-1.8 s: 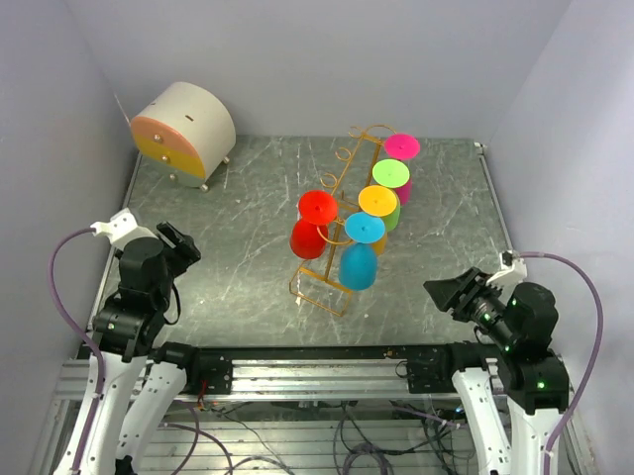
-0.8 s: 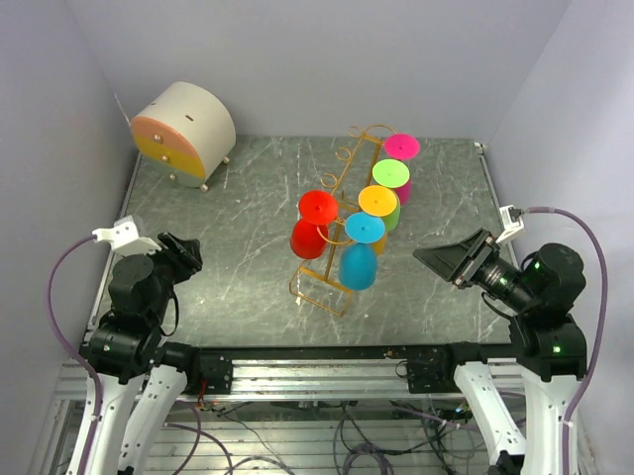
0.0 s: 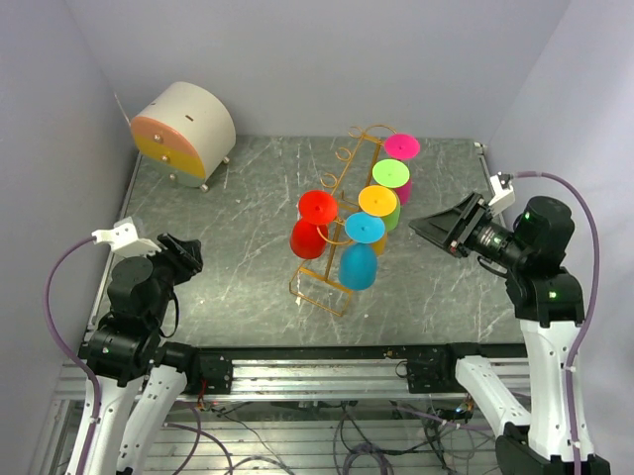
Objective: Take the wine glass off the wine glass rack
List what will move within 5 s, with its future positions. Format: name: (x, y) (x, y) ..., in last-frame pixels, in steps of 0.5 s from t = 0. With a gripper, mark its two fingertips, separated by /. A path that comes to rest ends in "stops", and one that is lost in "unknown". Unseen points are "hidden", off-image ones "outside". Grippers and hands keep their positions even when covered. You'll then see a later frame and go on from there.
robot's right gripper: (411, 221)/(417, 227) (413, 228)/(421, 232) (433, 264)/(449, 272) (423, 222)/(436, 235) (454, 132)/(456, 137) (434, 125)/(437, 136) (413, 139)/(418, 147) (411, 144)/(413, 149) (411, 145)/(412, 147) (414, 141)/(414, 142) (417, 141)/(417, 142)

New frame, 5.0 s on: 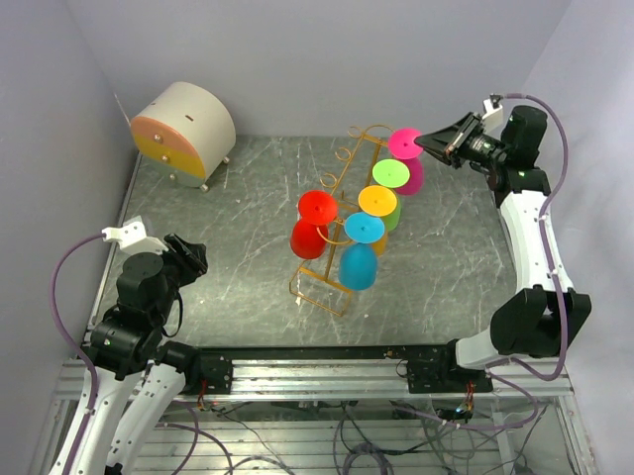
pink plastic wine glass: (406, 165) (415, 173) (441, 150) (436, 133) (422, 113) (385, 95) (304, 99) (243, 207) (267, 238) (268, 227) (265, 225)
robot's left gripper: (185, 253)/(202, 246) (185, 253)/(202, 246) (185, 253)/(202, 246) (182, 254)/(203, 245) (150, 282)/(160, 281) (146, 301)/(156, 301) (150, 299)/(161, 299) (149, 310)/(156, 306) (180, 335)/(182, 324) (198, 343)/(198, 330) (201, 342)/(201, 329)
robot's right gripper: (416, 140)/(417, 141) (427, 147)/(427, 148) (450, 128)/(450, 129) (448, 129)/(449, 129) (445, 144)/(445, 143) (442, 76)/(441, 76) (323, 81)/(323, 81) (210, 265)/(211, 262) (252, 291)/(253, 289) (240, 281)/(241, 279) (237, 281)/(238, 280)

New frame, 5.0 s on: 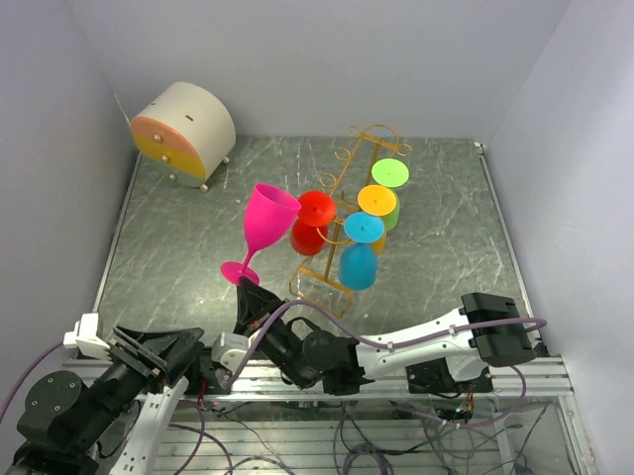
pink plastic wine glass: (265, 225) (283, 215) (291, 209) (274, 210) (249, 213) (244, 214) (246, 209) (253, 208) (256, 207) (251, 188) (245, 175)
robot's left gripper: (201, 342)/(201, 329) (202, 339)/(202, 326) (205, 331)/(205, 318) (208, 300)/(208, 286) (212, 295)/(212, 281) (214, 293)/(214, 280) (218, 281)/(220, 265) (222, 262)/(222, 261) (223, 257)/(223, 257) (220, 233)/(220, 233) (216, 216)/(216, 216)
robot's right gripper: (237, 281)/(238, 280) (236, 282)/(237, 281) (264, 254)/(265, 252) (248, 272)/(249, 270) (229, 279)/(230, 278) (224, 280)/(225, 278) (225, 274)/(225, 272) (227, 272)/(227, 271) (239, 267)/(246, 256) (304, 247)/(319, 239) (312, 223)/(325, 217)

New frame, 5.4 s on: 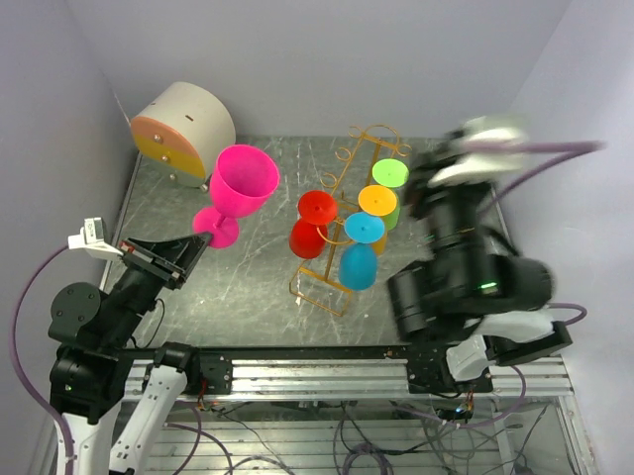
pink plastic wine glass: (238, 189) (237, 204) (239, 212) (240, 218) (240, 224) (237, 231) (234, 234) (232, 237) (231, 238) (232, 240) (230, 245)
robot's left gripper: (208, 232)/(208, 232) (204, 246)/(204, 246) (207, 250)/(207, 250) (202, 257)/(202, 257) (203, 261)/(203, 261) (198, 265)/(198, 265) (194, 270)/(194, 270) (194, 271)/(194, 271) (191, 274)/(191, 274) (192, 275)/(192, 275) (191, 279)/(191, 279)
robot's right gripper: (419, 143)/(444, 141) outside (622, 96)/outside (613, 65)/outside (462, 127)/(503, 123) (401, 151)/(444, 140) (415, 124)/(462, 118) (416, 85)/(456, 84) (416, 96)/(458, 92) (447, 113)/(497, 109) (390, 134)/(456, 116)

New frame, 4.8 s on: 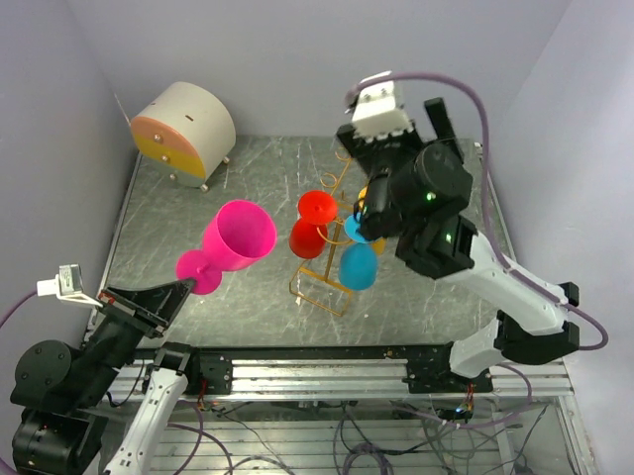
pink plastic wine glass: (231, 242) (228, 248) (230, 243) (243, 234) (257, 249) (253, 262) (247, 255) (245, 253) (247, 236) (232, 223) (198, 265)
robot's left gripper: (191, 277)/(191, 277) (188, 282)/(188, 282) (190, 278)/(190, 278) (201, 266)/(201, 266) (215, 270)/(215, 270) (202, 276)/(202, 276) (196, 276)/(196, 276) (193, 278)/(193, 278) (188, 281)/(188, 281) (146, 306)/(155, 303) (131, 337)/(145, 334)
robot's right gripper: (392, 131)/(451, 117) (414, 113)/(474, 102) (429, 60)/(487, 55) (403, 67)/(413, 64) (338, 192)/(343, 183) (323, 221)/(328, 211) (294, 245)/(299, 233) (281, 238)/(289, 227) (269, 237)/(269, 236) (263, 207)/(265, 206) (215, 248)/(216, 247)

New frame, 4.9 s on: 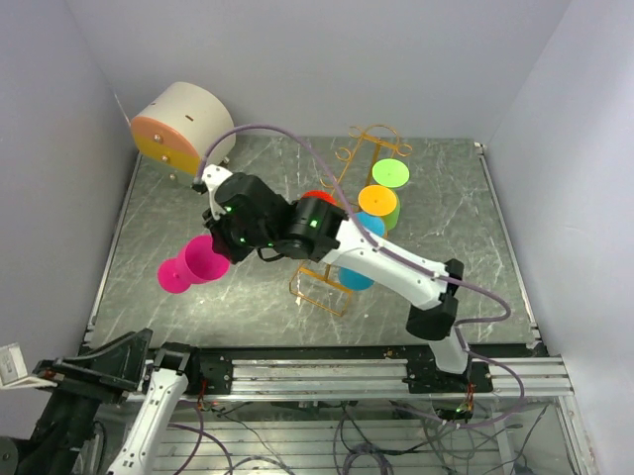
pink plastic wine glass: (197, 263) (202, 275) stops
robot's left gripper: (134, 332)/(147, 328) (130, 346)/(146, 342) (137, 344)/(153, 339) (140, 343)/(156, 337) (143, 342)/(158, 337) (164, 300)/(178, 294) (190, 254)/(203, 248) (196, 249)/(208, 243) stops
robot's right gripper: (216, 247)/(217, 246) (215, 258)/(216, 257) (223, 266)/(225, 264) (211, 260)/(219, 255) (217, 214)/(232, 204) (368, 116)/(383, 117) (437, 154)/(443, 161) (422, 172)/(426, 179) (403, 175)/(408, 181) (403, 168)/(407, 173) (399, 171)/(400, 172)

